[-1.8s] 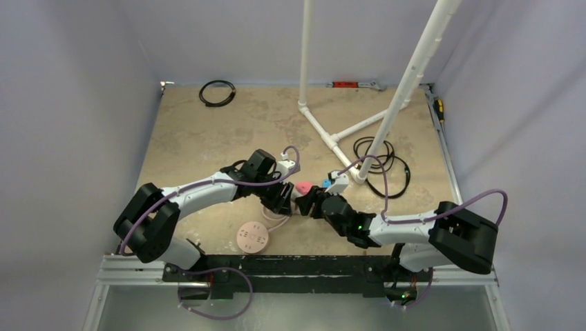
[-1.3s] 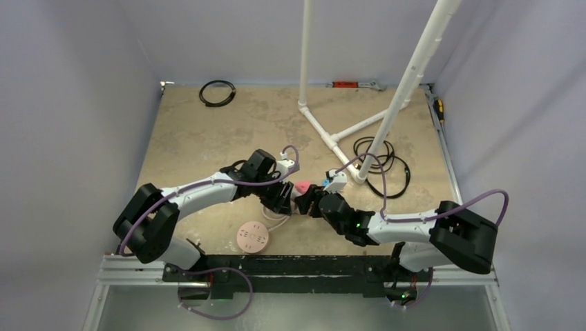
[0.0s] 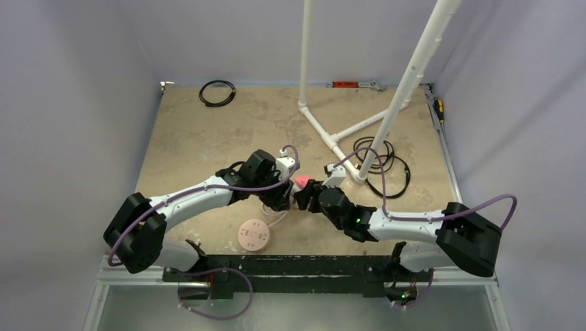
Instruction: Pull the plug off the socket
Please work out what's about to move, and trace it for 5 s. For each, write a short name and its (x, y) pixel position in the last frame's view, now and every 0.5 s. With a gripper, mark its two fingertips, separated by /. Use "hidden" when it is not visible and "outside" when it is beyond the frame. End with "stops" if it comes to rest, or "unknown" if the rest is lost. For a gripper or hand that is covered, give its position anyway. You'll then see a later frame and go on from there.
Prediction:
pink plug adapter: (303, 182) (305, 185) (310, 183) (310, 179) (307, 175) (307, 173) (309, 166) (311, 159) (313, 152) (315, 148) (316, 146)
white cube socket: (298, 192) (299, 195) (305, 193) (305, 189) (302, 185) (301, 182) (304, 176) (307, 169) (309, 162) (310, 158) (311, 156)
round pink power strip: (254, 235) (254, 236) (258, 236) (259, 233) (258, 230) (258, 228) (261, 222) (265, 217) (266, 208) (269, 201) (270, 197)
coiled pink cord: (275, 210) (277, 213) (281, 212) (282, 208) (280, 203) (281, 199) (287, 191) (293, 182) (292, 177) (290, 170) (289, 166)
robot's left gripper: (282, 201)/(289, 207) (284, 204)/(291, 210) (289, 202)/(295, 208) (288, 197)/(294, 204) (285, 193)/(292, 200) (285, 195)/(292, 201) (289, 198)/(294, 204) (293, 192)/(301, 198) (302, 206)/(311, 211) (308, 205)/(317, 209) (313, 202)/(322, 207)
robot's right gripper: (296, 192)/(311, 192) (298, 196)/(312, 194) (303, 194)/(315, 191) (303, 190)/(316, 188) (301, 184)/(315, 184) (301, 186)/(315, 185) (305, 187)/(319, 185) (305, 169)/(319, 168) (303, 155)/(317, 155) (305, 154)/(320, 155) (309, 156)/(324, 157)

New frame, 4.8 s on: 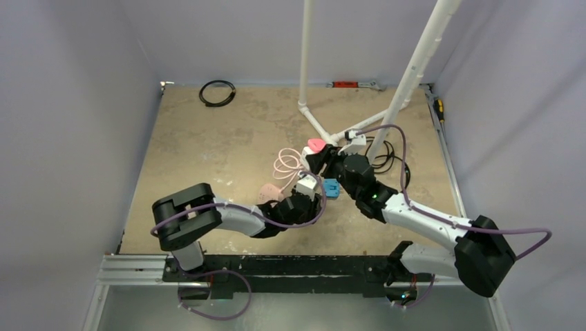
pink plug adapter: (316, 145) (318, 147) (328, 145) (331, 145) (329, 150) (321, 160) (316, 166) (315, 166) (313, 168) (311, 169) (307, 171)
white cube socket: (310, 155) (312, 157) (320, 155) (323, 155) (322, 162) (316, 173) (312, 181) (313, 182) (312, 182) (311, 183) (309, 185)
round pink power strip: (270, 197) (270, 198) (280, 194) hidden (288, 209) (292, 223) (296, 234) (302, 238) stops
coiled pink cord: (288, 165) (290, 166) (297, 163) (299, 161) (297, 170) (291, 192) (288, 207) (291, 210) stops
robot's left gripper: (311, 202)/(320, 207) (314, 201)/(325, 207) (315, 200)/(332, 214) (320, 207)/(333, 227) (301, 168)/(315, 187) (290, 164)/(300, 184) (297, 176)/(304, 194) (304, 182)/(308, 198) (305, 180)/(310, 194) (305, 183)/(308, 191) (302, 185)/(305, 194)
robot's right gripper: (308, 155)/(323, 155) (310, 157)/(324, 157) (316, 155)/(331, 156) (323, 153)/(337, 153) (318, 165)/(331, 162) (315, 180)/(323, 172) (313, 179)/(320, 171) (314, 180)/(320, 171) (312, 180)/(318, 172) (311, 180)/(316, 173) (307, 180)/(316, 171)

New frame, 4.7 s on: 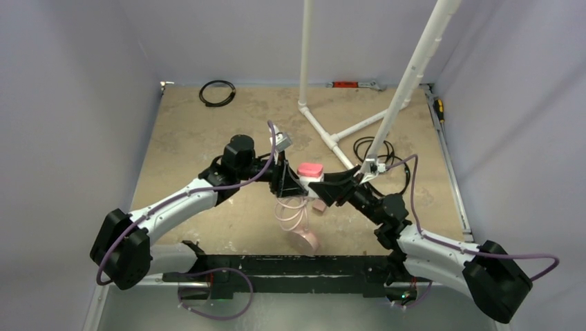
pink plug adapter: (310, 170) (303, 171) (305, 176) stops
white cube socket: (310, 184) (307, 186) (308, 192) (310, 195) stops
round pink power strip: (303, 240) (305, 240) (306, 248) (307, 248) stops
coiled pink cord: (292, 212) (294, 211) (295, 216) (296, 218) (297, 219) (299, 219) (301, 220) stops
robot's left gripper: (304, 183)/(308, 192) (300, 185)/(303, 194) (301, 190)/(304, 199) (302, 192)/(304, 202) (302, 193)/(304, 203) (304, 193)/(306, 203) (304, 195)/(306, 203) (302, 197)/(305, 205) (299, 197)/(301, 202) (300, 199)/(301, 203) (299, 188)/(304, 206)
robot's right gripper: (310, 182)/(316, 174) (306, 179)/(315, 167) (304, 189)/(310, 175) (303, 185)/(307, 173) (304, 183)/(308, 172) (305, 184)/(309, 172) (305, 181)/(310, 167) (306, 179)/(310, 168) (303, 181)/(306, 172) (302, 185)/(302, 180) (307, 182)/(308, 180)

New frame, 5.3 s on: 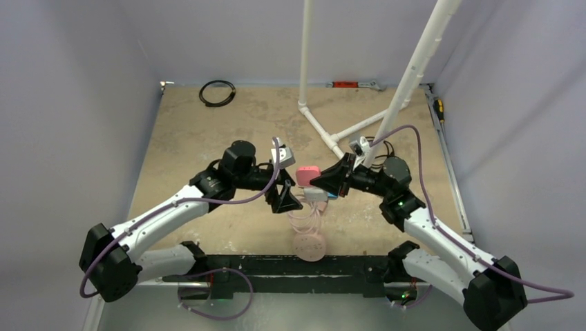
pink plug adapter: (308, 176) (314, 172) (316, 170) (315, 171) (314, 170) (314, 170) (324, 158) (333, 168) (332, 175) (330, 181) (329, 187)
white cube socket: (315, 194) (317, 192) (316, 191) (316, 191) (315, 192) (315, 193) (302, 177) (286, 170) stops
round pink power strip: (309, 247) (309, 237) (308, 231) (309, 233) (311, 235) (312, 236) (308, 227) (290, 218) stops
coiled pink cord: (305, 218) (302, 210) (299, 209) (298, 212) (298, 215) (299, 218) (291, 208) (275, 202) stops
robot's left gripper: (296, 184)/(302, 205) (298, 181)/(306, 202) (305, 177)/(313, 202) (309, 172)/(316, 200) (312, 180)/(317, 199) (314, 187)/(317, 204) (302, 177)/(308, 191) (281, 168)/(289, 182) (280, 171)/(288, 186) stops
robot's right gripper: (311, 180)/(312, 177) (318, 174)/(319, 172) (318, 174)/(318, 172) (317, 176)/(317, 173) (316, 176)/(316, 174) (316, 175)/(317, 173) (323, 168)/(324, 165) (335, 166)/(337, 165) (332, 192)/(334, 193) (331, 184)/(333, 185) (329, 188)/(331, 189)

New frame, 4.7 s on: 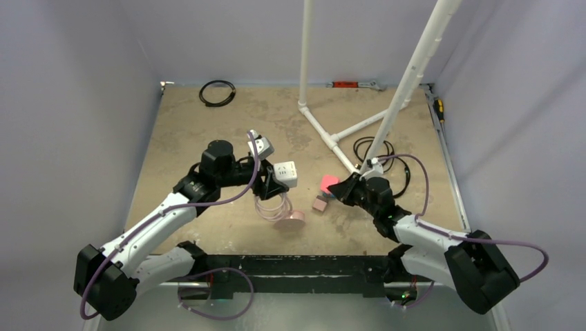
robot's right gripper: (330, 186)/(332, 187) (329, 190)/(331, 191) (329, 184)/(340, 188) (329, 181)/(346, 184) (314, 187)/(327, 180) (293, 196)/(304, 188) (278, 194)/(289, 188) (273, 192)/(283, 189) (276, 193)/(279, 192) (276, 192)/(278, 192) (280, 191)/(284, 190)

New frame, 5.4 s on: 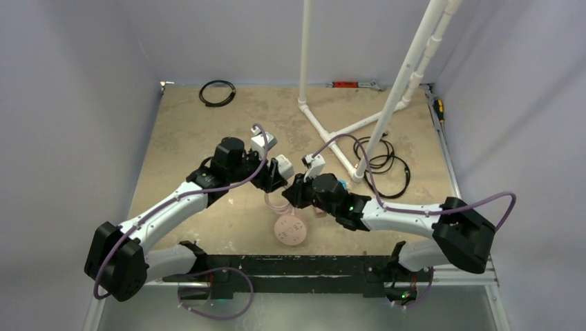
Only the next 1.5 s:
white cube socket: (283, 167) (285, 175) (287, 179) (287, 181)
round pink power strip: (290, 230) (306, 234) stops
coiled pink cord: (279, 199) (291, 201) stops

